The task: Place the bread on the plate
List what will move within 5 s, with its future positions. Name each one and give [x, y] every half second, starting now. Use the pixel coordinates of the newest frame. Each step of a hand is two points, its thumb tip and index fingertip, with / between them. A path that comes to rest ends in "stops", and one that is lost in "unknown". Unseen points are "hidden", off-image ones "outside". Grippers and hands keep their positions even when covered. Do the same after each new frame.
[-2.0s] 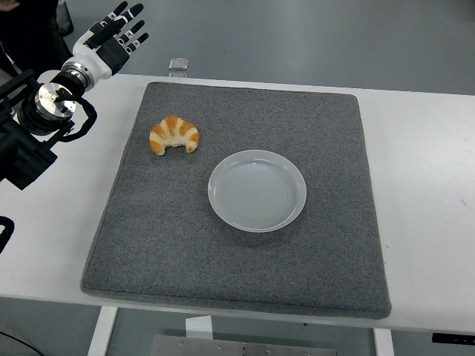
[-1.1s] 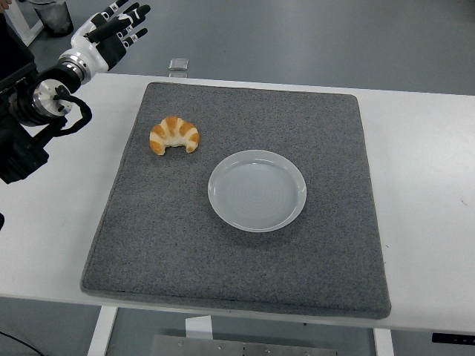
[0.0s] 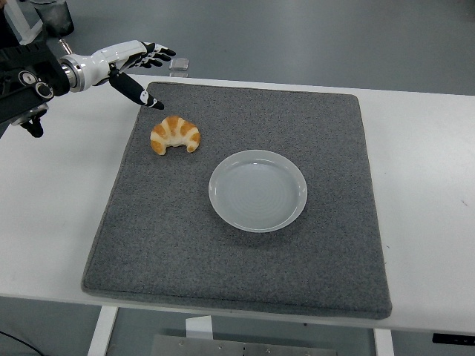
croissant: [174, 134] [174, 134] [174, 134] [174, 134] [174, 134] [177, 136] [182, 128] [189, 107] [193, 44] [237, 18] [308, 82]
black and white robot hand: [163, 108]/[175, 54] [165, 133]/[185, 84] [171, 145]/[189, 97] [174, 148]/[191, 105] [176, 152]/[191, 117] [179, 150]/[191, 125] [184, 141]/[195, 118] [192, 118]/[203, 95] [196, 58]/[209, 31] [238, 33]/[256, 5] [307, 98]/[336, 73]

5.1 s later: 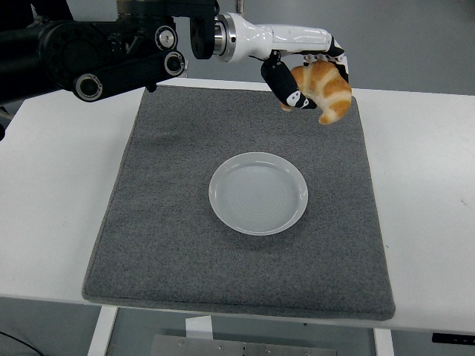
croissant: [318, 90] [291, 155] [271, 178] [259, 190] [255, 194] [258, 192] [258, 188] stops
black and white robot hand: [315, 106]/[347, 82] [288, 168]/[317, 153] [268, 189]/[296, 176] [256, 200]/[283, 189] [252, 204]/[279, 193] [255, 203]/[282, 191] [255, 199]/[300, 164] [265, 139]/[299, 82] [265, 83]/[283, 13] outside [116, 0]/[91, 0]

